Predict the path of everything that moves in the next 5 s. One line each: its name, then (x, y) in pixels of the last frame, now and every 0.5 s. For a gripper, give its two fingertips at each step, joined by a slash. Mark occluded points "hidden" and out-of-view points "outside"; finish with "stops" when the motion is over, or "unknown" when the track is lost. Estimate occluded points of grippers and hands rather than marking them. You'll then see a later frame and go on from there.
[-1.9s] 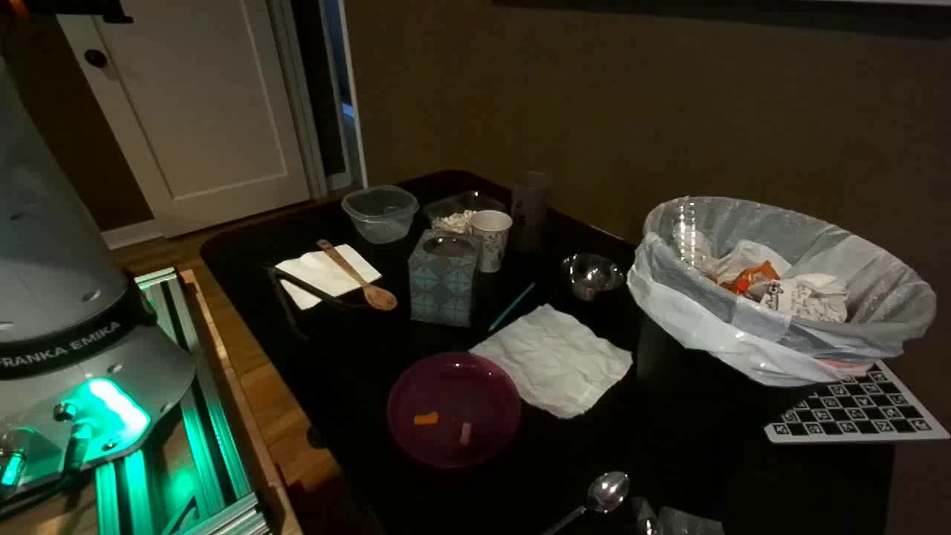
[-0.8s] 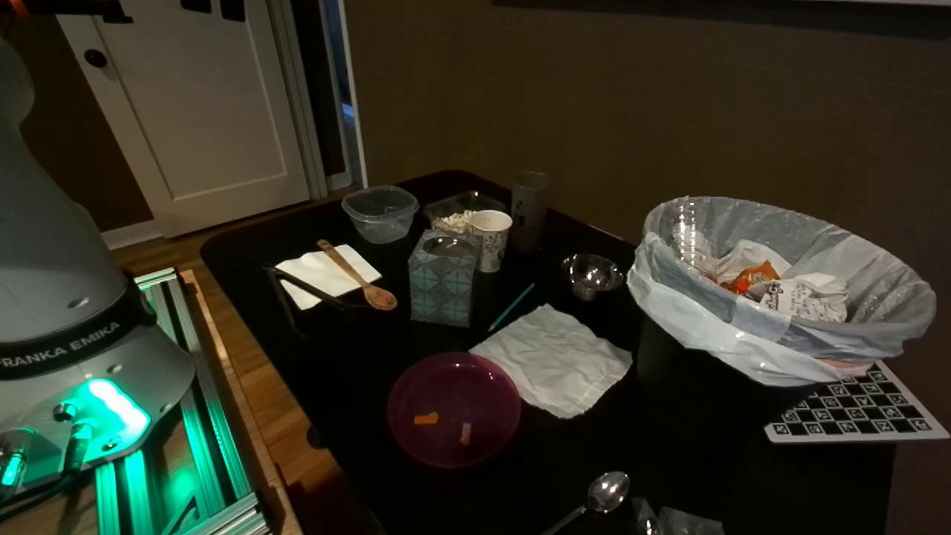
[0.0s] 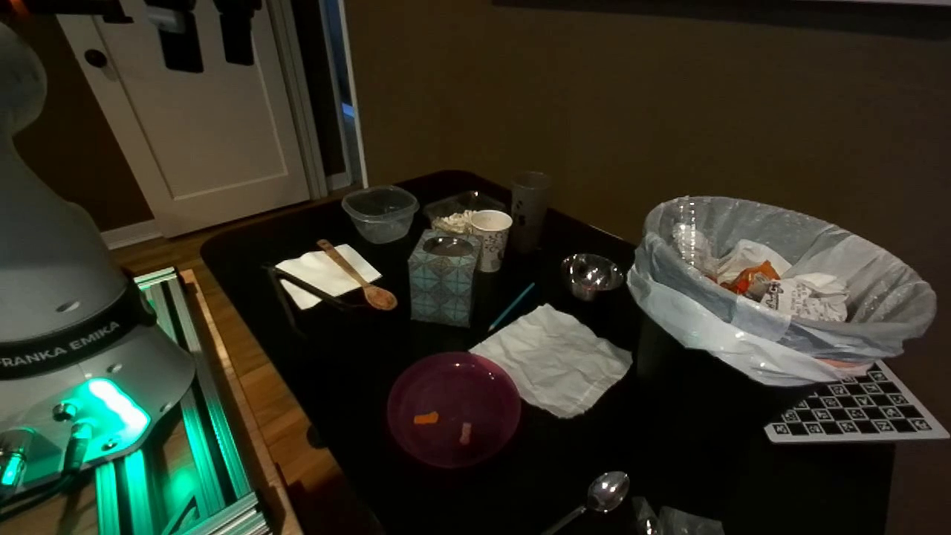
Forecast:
gripper: (193, 73)/(243, 67) (192, 73)/(242, 68) (235, 118)/(261, 109) (304, 140)/(302, 114) (304, 139)/(302, 114) (299, 208)/(306, 169) (387, 330)/(375, 264) (404, 384)/(391, 315) (400, 378)/(389, 311) (404, 374)/(396, 315) (389, 377)/(384, 323)

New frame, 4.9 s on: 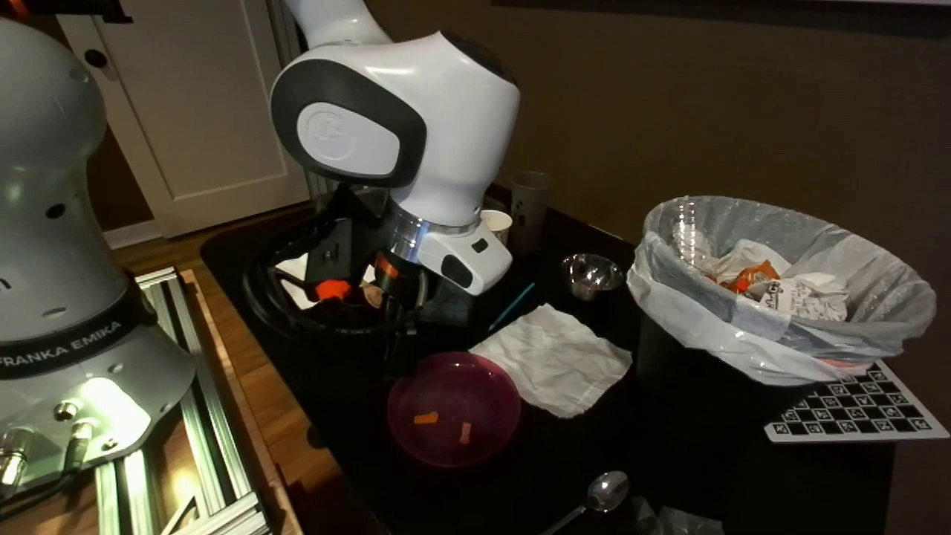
orange candy: (425, 419) (425, 419) (425, 419) hidden hidden hidden (425, 419) (426, 417) (430, 414) (436, 411) (476, 391)
gripper: (389, 375)/(384, 320) (407, 394)/(394, 341) (399, 412)/(385, 359) (416, 421)/(399, 369) (421, 425)/(406, 373) (422, 429)/(409, 374) (436, 439)/(420, 384) (440, 438)/(429, 403) (443, 417)/(440, 411) (446, 413)/(445, 409) (488, 391)/(487, 387)

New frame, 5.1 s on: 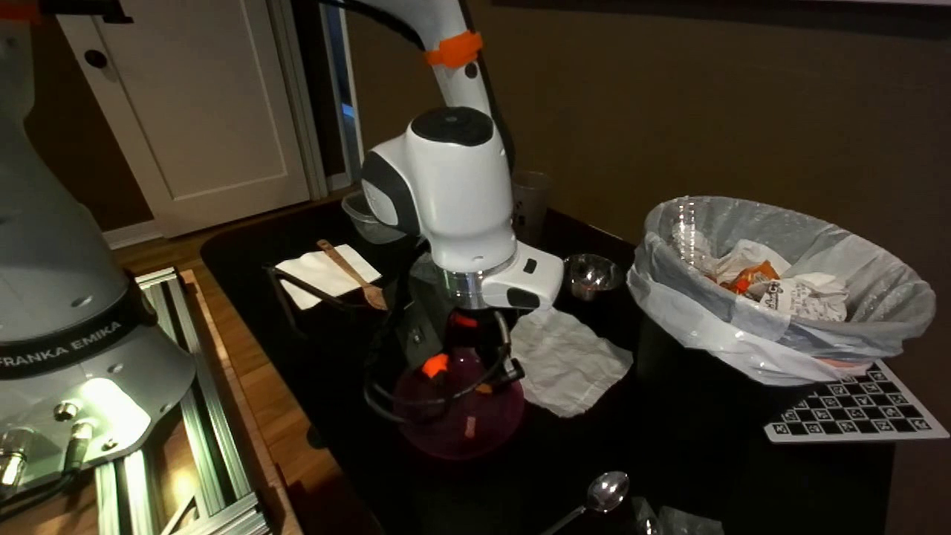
orange candy: (483, 388) (541, 361) (563, 354) (560, 351) (559, 354) hidden hidden hidden hidden hidden hidden
gripper: (497, 387)/(495, 384) (562, 359)/(559, 356) (577, 350)/(574, 347) (580, 354)/(555, 334) (578, 369)/(540, 338) (574, 384)/(536, 354) (590, 366)/(551, 343) (589, 355)/(552, 334) (591, 345)/(555, 325) (583, 346)/(548, 324) (573, 356)/(540, 328)

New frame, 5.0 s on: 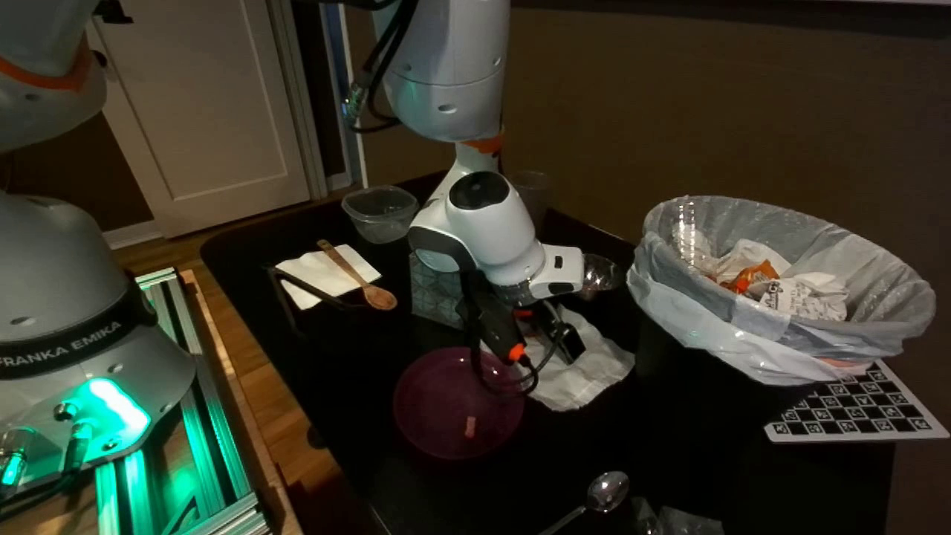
gripper: (573, 356)/(540, 328) (574, 356)/(544, 321) (564, 370)/(536, 332) (567, 359)/(547, 334) (563, 345)/(558, 338) (570, 348)/(552, 328) (562, 337)/(561, 337) (544, 339)/(528, 323) (500, 345)/(470, 310) (480, 369)/(440, 334) (474, 398)/(427, 363)

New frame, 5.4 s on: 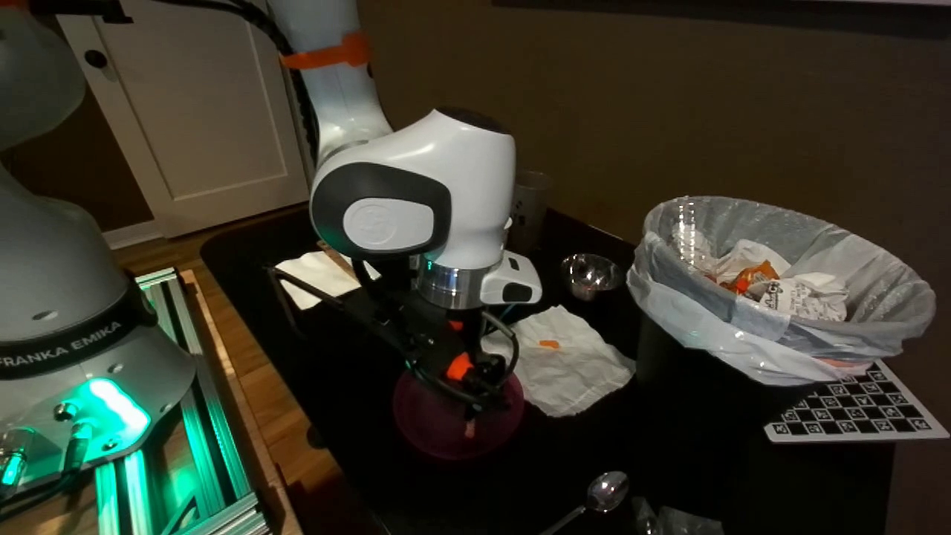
gripper: (471, 412)/(423, 375) (480, 421)/(428, 387) (492, 419)/(439, 391) (491, 420)/(453, 401) (486, 417)/(463, 406) (485, 417)/(467, 408) (483, 415)/(472, 410) (485, 413)/(480, 411) (486, 411)/(485, 410) (491, 403)/(490, 402) (492, 415)/(463, 401)

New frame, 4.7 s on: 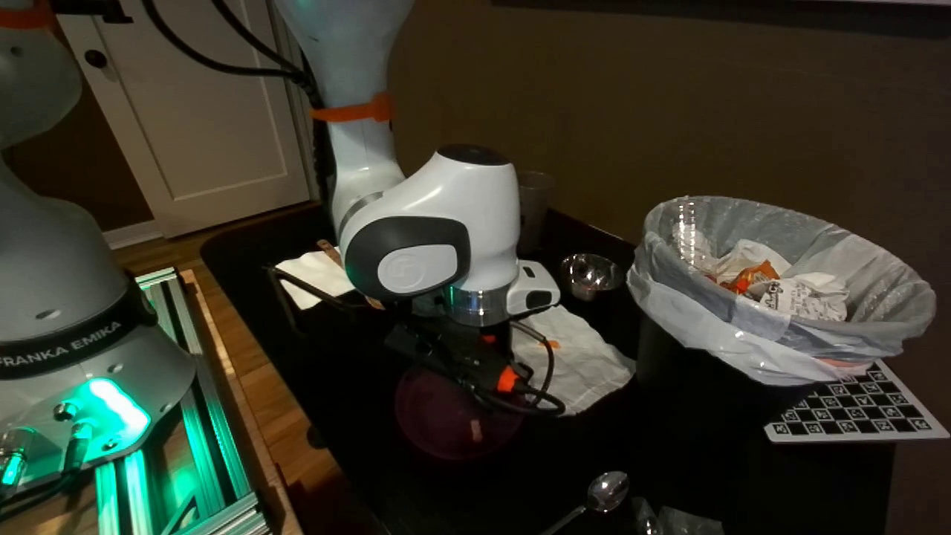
pink candy: (475, 429) (475, 429) (475, 429) (475, 429) (475, 429) (476, 430) (477, 431) (473, 428) (495, 417) (519, 404) (536, 395)
gripper: (491, 406)/(479, 400) (496, 420)/(454, 399) (485, 422)/(461, 410) (481, 424)/(462, 414) (487, 426)/(465, 415) (479, 423)/(474, 421) (488, 428)/(466, 417) (483, 427)/(471, 421) (481, 425)/(476, 423) (511, 406)/(505, 404) (563, 371)/(553, 369)

